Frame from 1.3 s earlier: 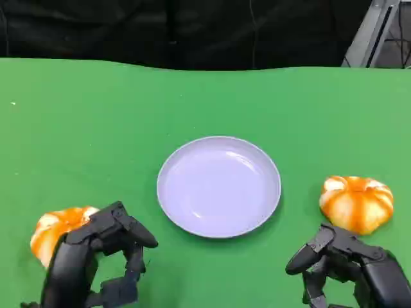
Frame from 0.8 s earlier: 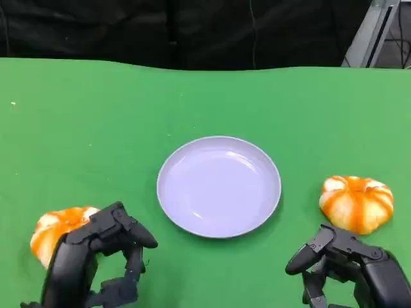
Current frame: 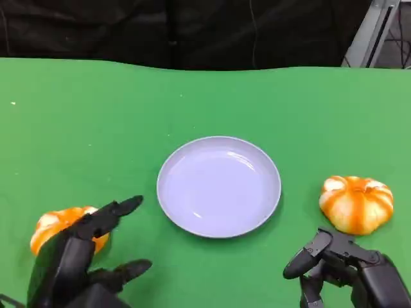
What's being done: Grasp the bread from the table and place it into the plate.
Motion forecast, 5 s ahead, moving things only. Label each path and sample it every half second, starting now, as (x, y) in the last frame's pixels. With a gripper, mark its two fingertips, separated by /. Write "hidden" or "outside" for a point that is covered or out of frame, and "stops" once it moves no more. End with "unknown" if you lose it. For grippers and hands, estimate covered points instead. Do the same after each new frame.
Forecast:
orange striped bread: (70, 237) (70, 237) (68, 230) (79, 237) (107, 220) (143, 201) (184, 185) (209, 183) (211, 192) stops
left gripper: (150, 263)/(142, 198) (128, 261)/(118, 185) (105, 250)/(99, 195) (115, 236)/(111, 211) (144, 216)/(145, 199) (175, 203)/(184, 180) (207, 202)/(224, 158) (224, 204)/(247, 141) (222, 210)/(239, 135) (188, 229)/(198, 164) (152, 263)/(166, 225)
right gripper: (304, 278)/(285, 275) (299, 277)/(280, 274) (298, 278)/(280, 274) stops

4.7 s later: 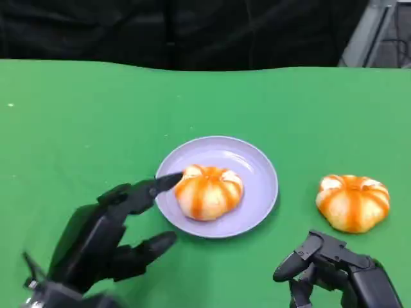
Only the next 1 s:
left gripper: (175, 236)/(182, 175) (137, 281)/(155, 259) (136, 275)/(149, 253)
right gripper: (293, 282)/(275, 278) (299, 277)/(281, 274) (301, 278)/(283, 274)

